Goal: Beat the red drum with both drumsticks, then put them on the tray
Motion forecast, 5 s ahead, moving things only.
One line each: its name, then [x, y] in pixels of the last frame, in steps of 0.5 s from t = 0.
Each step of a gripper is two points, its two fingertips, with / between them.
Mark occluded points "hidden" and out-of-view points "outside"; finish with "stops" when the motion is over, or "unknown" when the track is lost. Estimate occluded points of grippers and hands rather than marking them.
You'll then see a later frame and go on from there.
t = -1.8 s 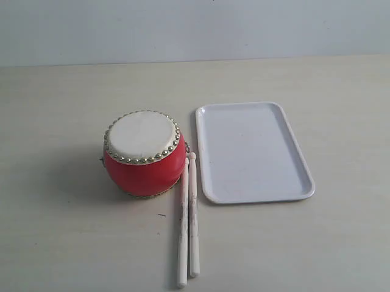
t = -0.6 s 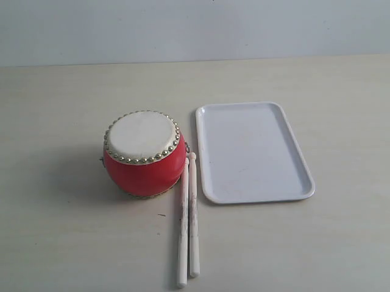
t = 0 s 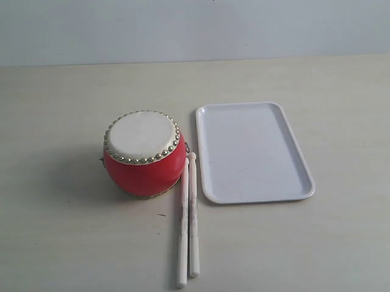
robot's left gripper: outside outside outside outside [66, 11]/[67, 11] [161, 156]/[162, 156] [172, 205]/[173, 205] [200, 220]/[200, 220] [181, 227]/[208, 230] [170, 223]/[196, 226] [176, 226]/[203, 230]

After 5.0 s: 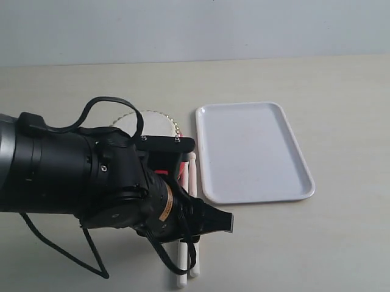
white tray: [253, 152] [253, 152] [253, 152] [253, 152] [253, 152] [253, 152] [253, 152] [253, 152] [253, 152] [258, 152] [263, 152]
white drumstick: [184, 222] [184, 222] [179, 222] [178, 222] [177, 222] [177, 221] stops
white drumstick: [194, 215] [194, 215] [188, 216] [189, 216] [190, 215] [191, 215] [196, 215] [196, 215] [196, 215] [208, 216] [221, 217]
robot's left gripper: [176, 226]/[203, 230] [176, 230]/[202, 234] [174, 230]/[200, 236] [168, 220]/[194, 227] [166, 219]/[192, 226] [164, 223]/[190, 230] [169, 222]/[195, 230] [172, 220]/[198, 227] [168, 224]/[193, 230] [174, 224]/[184, 226] [175, 223]/[186, 226]

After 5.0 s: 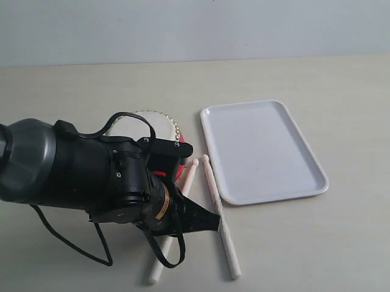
white drumstick: [174, 221] [194, 188] [180, 93] [101, 55] [35, 97] [38, 138] [38, 146] stops
robot's left gripper: [175, 223]/[186, 226] [193, 189]/[204, 192] [175, 99]/[189, 101] [97, 42]/[111, 46] [32, 131]/[44, 137] [36, 163]/[47, 169] stops
robot's right gripper: outside outside outside outside outside outside [241, 158]/[241, 158] [235, 220]/[249, 213] [210, 221]/[227, 214] [214, 232]/[230, 225] [217, 229]/[226, 225]

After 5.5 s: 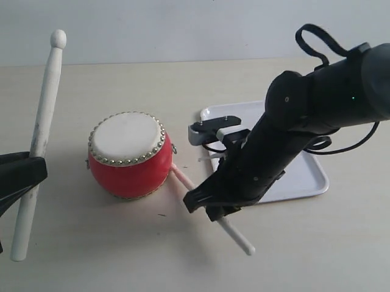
white tray: [263, 152] [263, 152] [263, 152] [263, 152] [263, 152] [266, 149] [269, 147] stops
white drumstick: [38, 146] [38, 146] [37, 146] [37, 146] [37, 145] [37, 145] [37, 145] [34, 130] [28, 101] [25, 86] [34, 117]
white drumstick: [211, 208] [229, 193] [230, 204] [226, 215] [224, 215] [231, 208] [238, 201] [227, 161] [218, 110] [219, 88] [224, 107]
robot's left gripper: [36, 163]/[47, 169] [35, 163]/[46, 168] [35, 163]/[46, 168] [35, 163]/[46, 168] [35, 163]/[46, 168] [35, 163]/[46, 168] [35, 163]/[46, 168] [34, 156]/[45, 164] [18, 122]/[32, 133] [35, 87]/[47, 104] [34, 124]/[42, 137]
robot's right gripper: [211, 220]/[219, 216] [231, 172]/[239, 167] [229, 209]/[237, 204] [228, 228]/[236, 224] [226, 229]/[234, 225] [227, 232]/[236, 228] [244, 219]/[252, 214] [223, 194]/[232, 189] [226, 120]/[234, 114] [226, 104]/[231, 94] [233, 121]/[239, 111]

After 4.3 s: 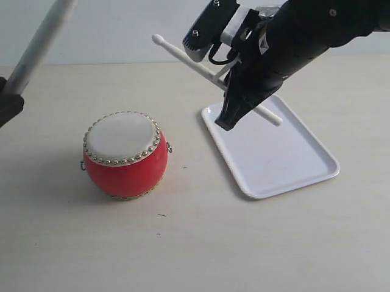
white drumstick: [22, 74] [31, 105] [41, 133] [52, 151] [50, 149] [40, 143] [41, 155] [27, 139] [41, 151] [22, 116] [55, 165]
white drumstick: [217, 80] [222, 99] [222, 119] [206, 134] [209, 122] [205, 121] [201, 128] [198, 127] [201, 109] [205, 145] [199, 86]
robot's left gripper: [7, 86]/[23, 103] [31, 115]/[38, 129] [18, 146]/[29, 156] [39, 156]/[50, 165] [31, 158]/[41, 170] [22, 139]/[33, 149] [31, 176]/[39, 188] outside/[9, 140] [37, 193]/[44, 204] [4, 128]/[16, 139] [48, 172]/[56, 182]
robot's right gripper: [230, 98]/[236, 90] [213, 116]/[218, 106] [231, 142]/[237, 132] [221, 147]/[224, 136] [223, 133]/[226, 122] [219, 133]/[222, 122] [218, 132]/[220, 121] [217, 161]/[220, 151] [219, 90]/[225, 79] [217, 157]/[221, 147] [213, 112]/[219, 101]

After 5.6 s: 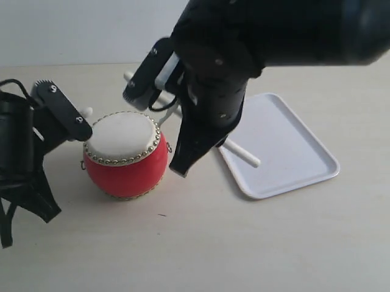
white drumstick: [35, 153] [80, 109] [136, 101] [191, 92] [235, 90] [233, 120] [244, 147] [249, 142] [249, 146] stops
white drumstick: [192, 119] [205, 125] [234, 112] [262, 99] [282, 93] [271, 114] [270, 127] [270, 135] [273, 140] [281, 140] [291, 138]
robot's left gripper: [10, 165]/[20, 175] [64, 125]/[76, 133] [215, 10]/[228, 16] [253, 72]/[264, 74] [243, 107]/[252, 106] [243, 128]/[251, 126] [244, 150]/[252, 148] [242, 150]/[250, 148] [238, 152]/[256, 147] [241, 144]/[260, 139] [249, 110]/[269, 104]
robot's right gripper: [206, 138]/[213, 128] [222, 153]/[227, 143] [264, 42]/[276, 32] [286, 82]/[296, 75] [286, 117]/[294, 112] [274, 130]/[282, 125] [270, 147]/[277, 142] [270, 149]/[277, 143] [266, 154]/[280, 143] [268, 154]/[283, 143] [272, 116]/[290, 105]

